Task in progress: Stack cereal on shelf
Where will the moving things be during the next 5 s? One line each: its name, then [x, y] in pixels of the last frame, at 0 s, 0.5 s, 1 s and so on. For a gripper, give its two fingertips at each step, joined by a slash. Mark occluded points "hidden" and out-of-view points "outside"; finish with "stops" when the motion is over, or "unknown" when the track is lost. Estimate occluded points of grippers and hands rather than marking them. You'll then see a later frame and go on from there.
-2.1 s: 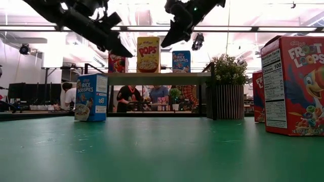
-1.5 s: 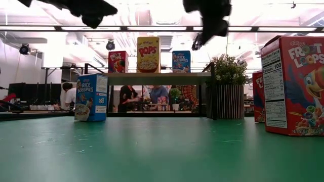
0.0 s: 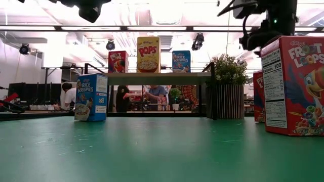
red Froot Loops box: [267, 97] [223, 67] [192, 56] [171, 58] [157, 60] [158, 60] [155, 55] [138, 34] [119, 32] [108, 43] [112, 53]
robot's left gripper: outside outside [116, 0]/outside [128, 35]/[128, 23] [141, 45]/[145, 36] [145, 58]/[151, 55] [146, 56]/[150, 54] [127, 28]/[128, 26] [108, 13]/[108, 11] [100, 43]/[104, 42] [104, 50]/[109, 49]
robot's right gripper: [271, 82]/[279, 82] [246, 66]/[250, 69] [183, 34]/[184, 38] [165, 47]/[163, 48] [165, 48]/[162, 49] [165, 48]/[163, 49] [163, 44]/[161, 47] [170, 5]/[166, 14] outside outside/[186, 10] [188, 0]/[183, 12]

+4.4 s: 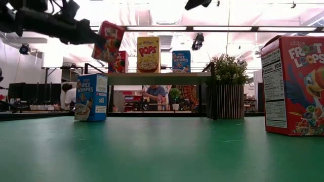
red Froot Loops box: [108, 42] [111, 51] [113, 56] stops
robot's left gripper: [100, 40]/[104, 39] [104, 49]/[109, 48] [105, 57]/[112, 56] [103, 53]/[111, 51] [101, 38]/[108, 34] [102, 20]/[108, 15] [105, 28]/[112, 24] [107, 42]/[116, 39] [109, 45]/[116, 44] [109, 45]/[116, 45] [108, 50]/[115, 49]
robot's right gripper: outside/[186, 8] [188, 0]/[183, 12] [188, 0]/[183, 12] [188, 1]/[183, 13] [193, 14]/[188, 24] [187, 34]/[182, 41] [186, 29]/[179, 37] [187, 27]/[179, 36] [189, 31]/[181, 39] [191, 35]/[183, 43] [190, 34]/[183, 43]

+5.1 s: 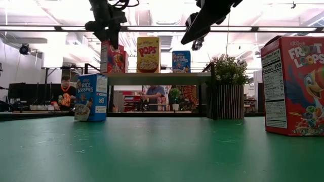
robot's left gripper: [109, 49]/[115, 49] [112, 49]/[114, 48] [118, 45]/[116, 46] [116, 45]/[113, 45] [115, 46]/[112, 46] [114, 49]/[110, 49] [114, 50]/[110, 51] [112, 45]/[109, 46] [115, 20]/[116, 16] outside outside
robot's right gripper: [190, 33]/[183, 42] [189, 30]/[182, 39] [189, 30]/[182, 39] [189, 30]/[182, 39] [186, 27]/[179, 37] [184, 25]/[179, 36] [184, 25]/[179, 36] [184, 25]/[179, 36] [181, 13]/[177, 26] [215, 10]/[209, 29] outside/[283, 26]

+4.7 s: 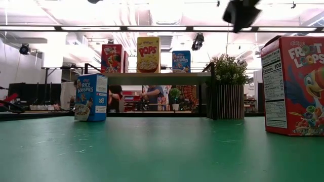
red Froot Loops box: [299, 86] [299, 86] [299, 86] [299, 86] [274, 61] [205, 28] [142, 17] [128, 30] [114, 39] [112, 46] [113, 51]
robot's right gripper: [249, 8]/[236, 30] outside/[297, 23] [317, 26]/[286, 44] [314, 45]/[287, 55] [293, 31]/[275, 43] outside/[194, 2] outside/[140, 1] [124, 12]/[127, 17] [109, 14]/[112, 18] [110, 31]/[114, 32] [109, 35]/[112, 35]

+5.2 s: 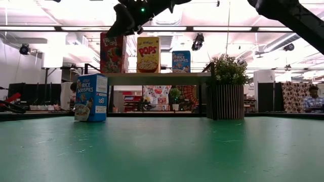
robot's left gripper: outside outside outside outside [114, 14]/[114, 14] [118, 35]/[118, 35] [116, 39]/[116, 39] [114, 30]/[114, 30] [117, 38]/[117, 38] [116, 37]/[116, 37] [125, 36]/[125, 36]
robot's right gripper: [108, 34]/[112, 35] [110, 37]/[115, 38] [115, 12]/[120, 15] outside outside outside outside outside stops

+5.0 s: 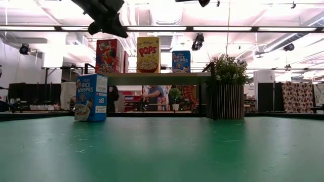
robot's left gripper: [125, 36]/[125, 36] [123, 39]/[123, 39] [121, 41]/[121, 41] [121, 41]/[121, 41] [119, 26]/[119, 26] [107, 10]/[107, 10] [75, 40]/[75, 40] [79, 52]/[79, 52] [77, 55]/[77, 55] [78, 51]/[78, 51] [78, 51]/[78, 51]
robot's right gripper: outside [175, 4]/[175, 4] [176, 5]/[176, 5] [176, 7]/[176, 7] [176, 11]/[176, 11] [175, 29]/[175, 29] [139, 49]/[139, 49] [98, 50]/[98, 50] [96, 62]/[96, 62] [92, 68]/[102, 69] [92, 84]/[106, 84]

